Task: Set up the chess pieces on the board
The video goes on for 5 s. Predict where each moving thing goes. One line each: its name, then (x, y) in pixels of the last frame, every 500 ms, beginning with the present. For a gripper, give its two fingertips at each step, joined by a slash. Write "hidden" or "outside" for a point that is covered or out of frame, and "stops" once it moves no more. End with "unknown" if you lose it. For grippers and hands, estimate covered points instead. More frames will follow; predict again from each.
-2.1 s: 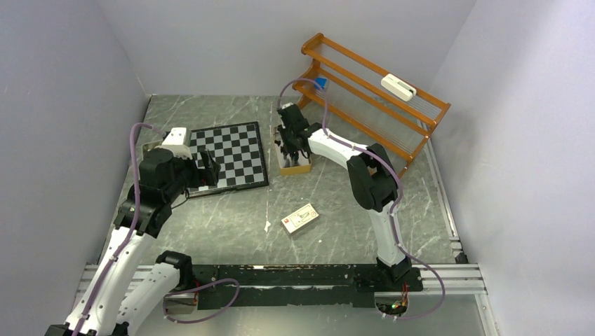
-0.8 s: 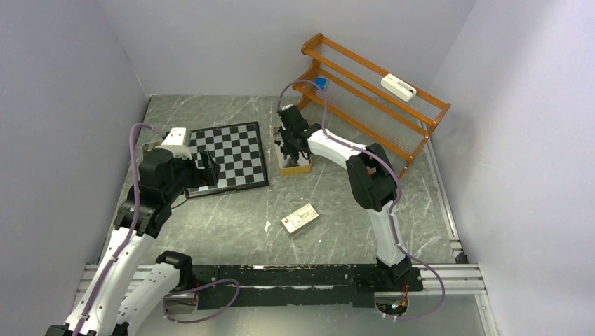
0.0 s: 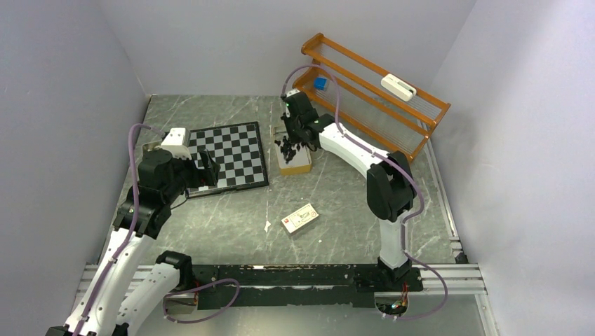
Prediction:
robot's left gripper: (192, 164)/(218, 165) (186, 165)/(213, 164) (180, 165)/(208, 163) (181, 169)/(206, 164) (183, 168)/(207, 162) (193, 155)/(214, 150) (222, 133)/(234, 130) (240, 140)/(250, 139) (238, 143)/(246, 142) (240, 147)/(245, 147) (234, 135)/(236, 135)
robot's right gripper: (292, 137)/(294, 136) (267, 128)/(269, 127) (246, 132)/(247, 131) (241, 131)/(242, 130) (238, 145)/(242, 143) (244, 144)/(257, 137) (271, 140)/(296, 133) (290, 157)/(315, 150) stops

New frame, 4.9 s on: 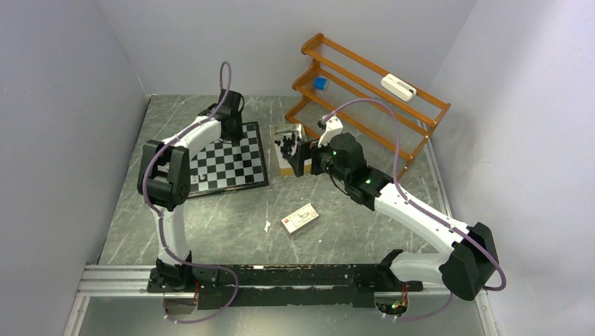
black chess piece: (236, 143) (222, 136) (214, 134) (211, 134) (209, 134) (209, 134) (209, 134) hidden hidden (209, 134) (209, 134)
robot's left gripper: (236, 138)/(239, 138) (216, 126)/(218, 125) (211, 130)/(214, 129) (208, 132)/(211, 132) (208, 134)/(212, 134) (205, 132)/(217, 130) (200, 118)/(218, 114) (197, 154)/(217, 151) (239, 137)/(253, 138) (283, 137)/(293, 139) (283, 143)/(292, 145)
robot's right gripper: (289, 159)/(314, 151) (289, 159)/(313, 151) (289, 159)/(313, 151) (288, 160)/(313, 152) (288, 160)/(313, 152) (288, 161)/(312, 153) (281, 153)/(299, 149) (279, 150)/(291, 147) (291, 144)/(305, 142) (308, 148)/(334, 147) (315, 147)/(342, 146)

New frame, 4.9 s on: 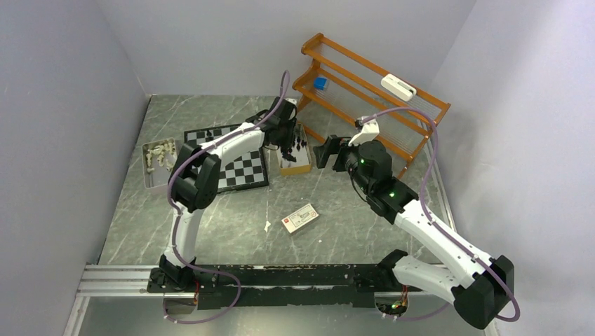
black chess piece: (289, 147) hidden hidden hidden hidden hidden hidden hidden (229, 125) stops
robot's left gripper: (284, 142)/(292, 144) (284, 141)/(291, 143) (285, 142)/(291, 144) (286, 144)/(291, 145) (287, 148)/(291, 148) (289, 144)/(292, 144) (287, 120)/(290, 121) (243, 116)/(246, 116) (229, 118)/(232, 118) (224, 122)/(226, 122) (224, 127)/(228, 127)

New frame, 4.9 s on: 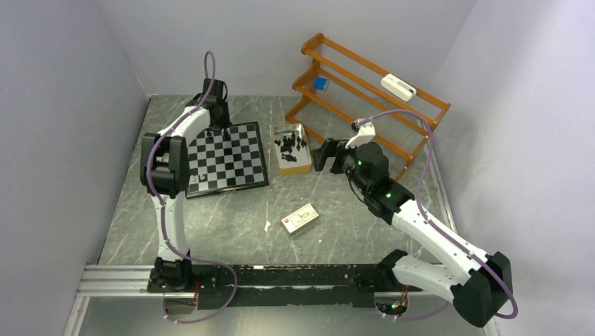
robot's left gripper: (224, 127)/(228, 127) (224, 127)/(228, 126) (224, 127)/(229, 127) (222, 130)/(231, 129) (214, 107)/(231, 105) (208, 147)/(232, 145) (191, 163)/(219, 162) (188, 162)/(216, 161) stops
robot's right gripper: (312, 150)/(338, 148) (313, 150)/(338, 148) (313, 149)/(339, 148) (313, 149)/(339, 148) (303, 151)/(328, 150) (291, 141)/(301, 140) (283, 139)/(290, 138) (281, 140)/(286, 139) (284, 141)/(286, 140) (285, 141)/(287, 140) (272, 126)/(274, 126)

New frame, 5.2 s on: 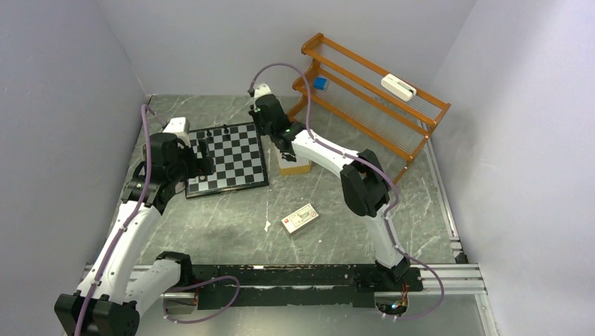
robot's left gripper: (184, 162)/(212, 160) (183, 162)/(211, 160) (183, 162)/(210, 160) (183, 162)/(210, 160) (186, 163)/(212, 160) (200, 133)/(221, 130) (227, 124)/(240, 123) (232, 133)/(242, 133) (234, 132)/(240, 132) stops
robot's right gripper: (258, 122)/(260, 121) (239, 133)/(240, 132) (232, 135)/(234, 133) (231, 133)/(234, 131) (231, 134)/(240, 127) (246, 125)/(271, 115) (267, 143)/(292, 136) (273, 158)/(297, 150) stops

